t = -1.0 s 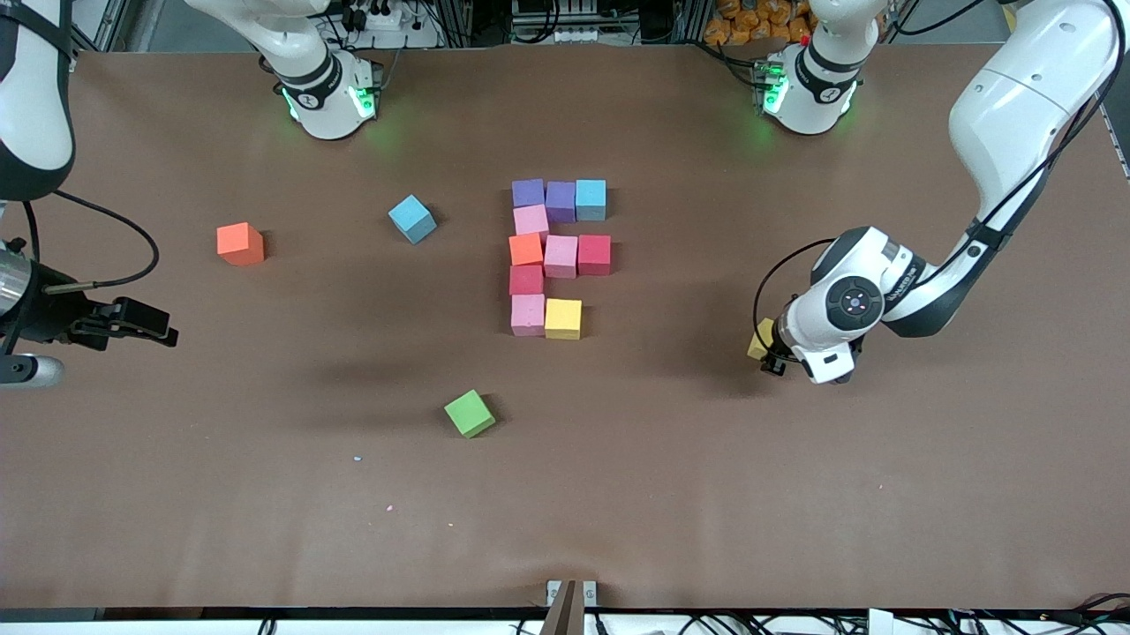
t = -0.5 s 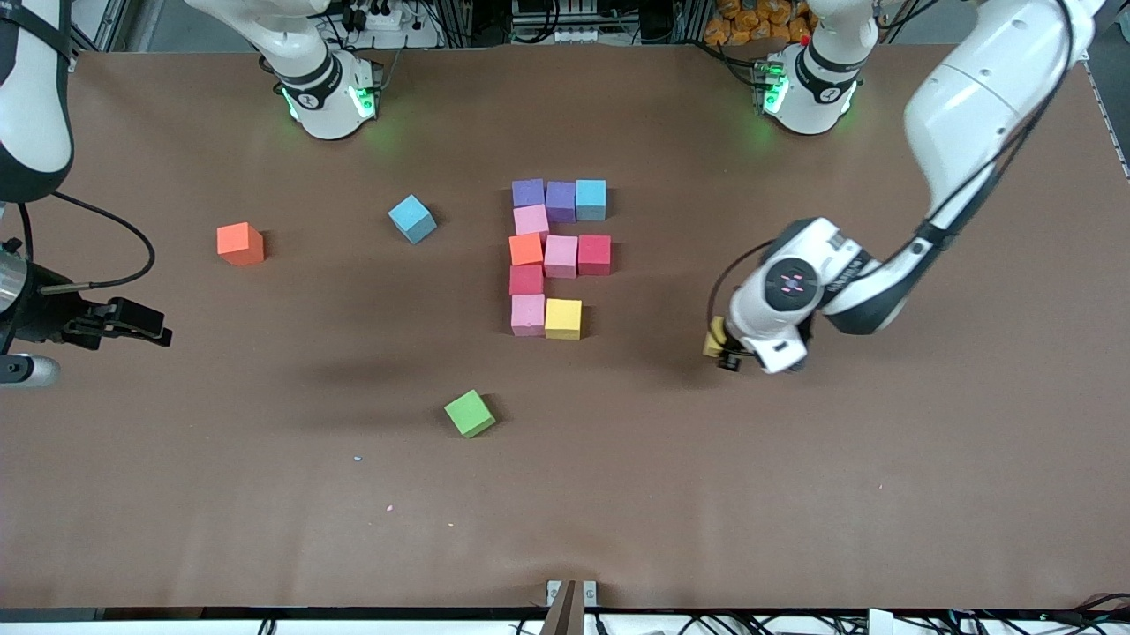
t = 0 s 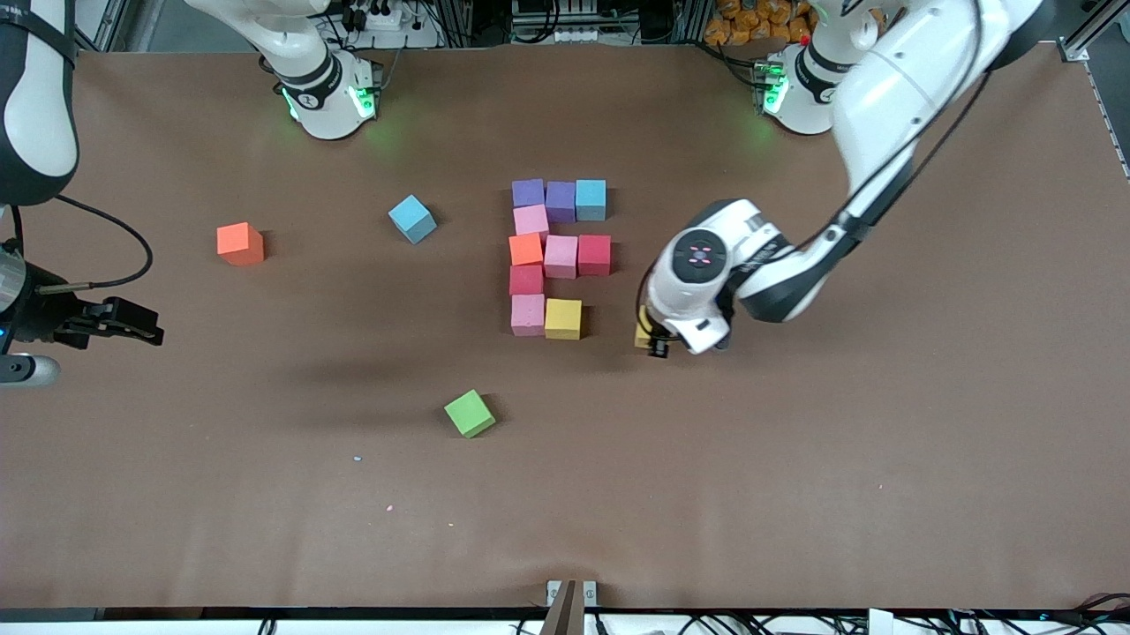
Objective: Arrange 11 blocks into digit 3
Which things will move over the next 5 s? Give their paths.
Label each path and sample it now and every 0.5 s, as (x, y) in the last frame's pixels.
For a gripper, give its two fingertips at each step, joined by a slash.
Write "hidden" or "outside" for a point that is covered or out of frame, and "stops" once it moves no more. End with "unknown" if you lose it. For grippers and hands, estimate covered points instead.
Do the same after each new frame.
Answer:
yellow block: (650, 328) (633, 326) (615, 324) (598, 321) stops
robot's left gripper: (655, 345)/(658, 319) (614, 335)/(615, 310) (600, 338)/(600, 313) (598, 339)/(598, 311) (599, 341)/(599, 297) (614, 332)/(618, 284) (763, 393)/(773, 338) (877, 412)/(900, 360) (921, 388)/(965, 347) (971, 316)/(1035, 290) (950, 274)/(1023, 262)
robot's right gripper: (91, 342)/(159, 339) (86, 341)/(156, 335) (85, 341)/(155, 334) (84, 341)/(153, 334) (84, 341)/(153, 335) (82, 341)/(151, 335) (75, 343)/(147, 336) (21, 291)/(101, 283) (14, 254)/(95, 245) (22, 247)/(101, 237) (22, 246)/(102, 237)

